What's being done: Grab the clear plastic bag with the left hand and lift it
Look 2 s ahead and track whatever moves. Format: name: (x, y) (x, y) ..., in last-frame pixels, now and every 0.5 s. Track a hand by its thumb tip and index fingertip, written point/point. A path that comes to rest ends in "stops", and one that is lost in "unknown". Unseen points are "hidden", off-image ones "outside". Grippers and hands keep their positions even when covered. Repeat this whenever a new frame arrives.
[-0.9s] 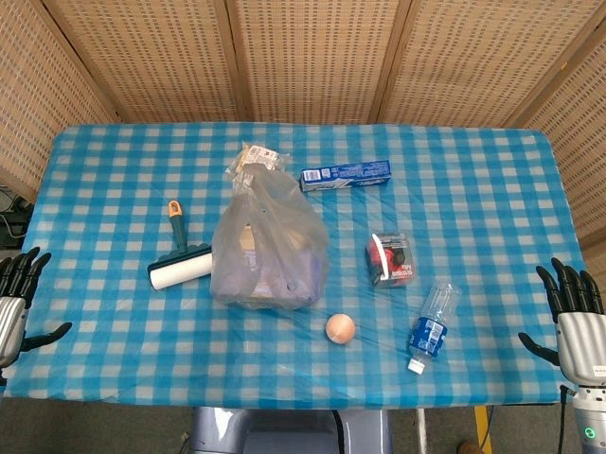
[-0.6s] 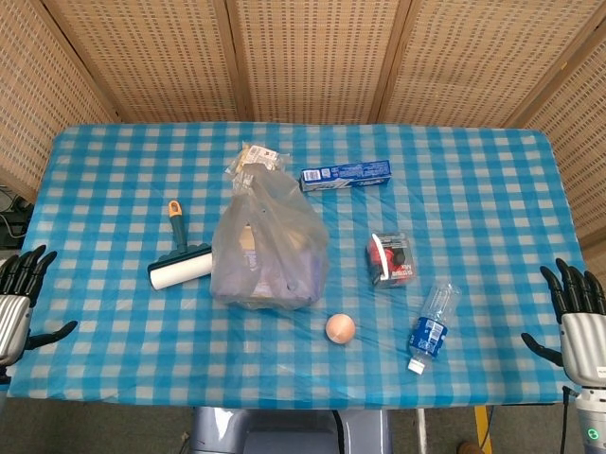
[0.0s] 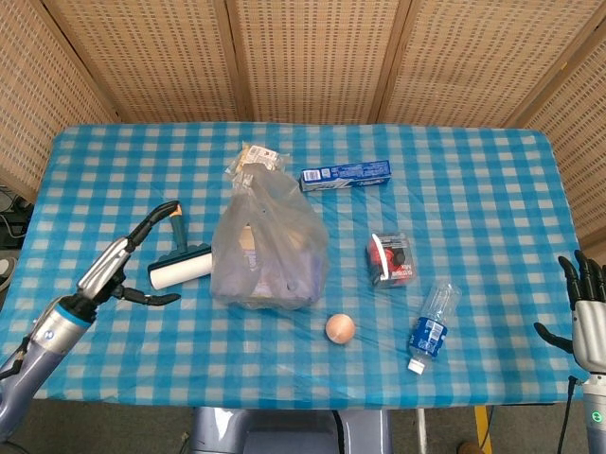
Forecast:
clear plastic bag with items: (270, 242) (270, 243) (271, 245) (271, 246) (264, 231)
left robot hand: (179, 296)/(177, 203) (242, 276)/(240, 190) (281, 265)/(298, 197) (298, 236)/(301, 207) (275, 181)/(265, 184)

